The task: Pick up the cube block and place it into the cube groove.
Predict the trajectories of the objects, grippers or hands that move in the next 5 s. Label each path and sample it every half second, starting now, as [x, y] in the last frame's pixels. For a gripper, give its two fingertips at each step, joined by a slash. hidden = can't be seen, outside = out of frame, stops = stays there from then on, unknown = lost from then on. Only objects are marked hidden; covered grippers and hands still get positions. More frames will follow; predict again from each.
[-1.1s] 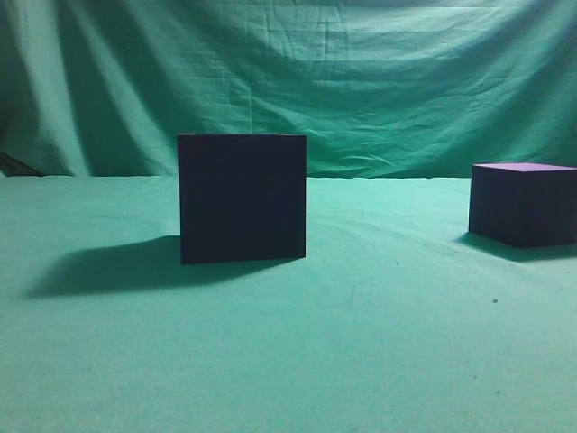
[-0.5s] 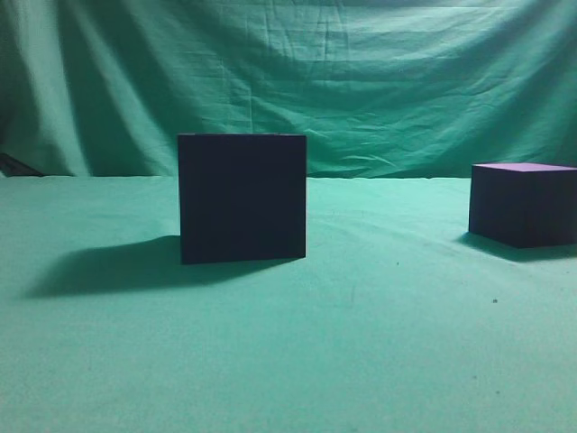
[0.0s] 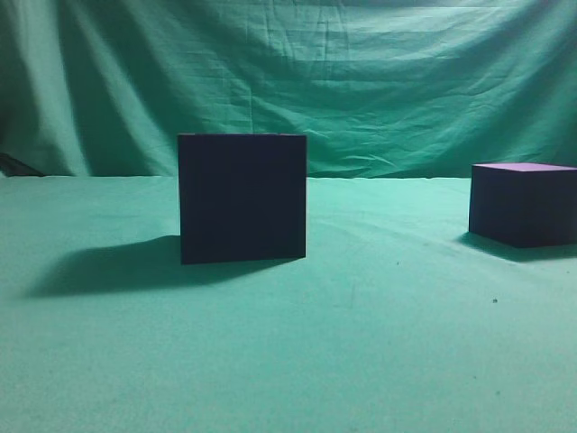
small purple cube: [525, 204] [525, 204] [525, 204] [525, 204] [523, 199] [519, 188] [471, 154] [286, 45] [240, 66] [251, 88] [266, 104]
large dark grooved box: [243, 198] [243, 198] [243, 198] [243, 198] [243, 198] [243, 198] [243, 198] [243, 198] [243, 198] [252, 198] [263, 198]
robot gripper: outside outside outside outside outside outside [435, 146]/[508, 143] [239, 27]/[331, 42] [192, 47]/[288, 63] [204, 70]/[297, 83] [219, 87]/[310, 97]

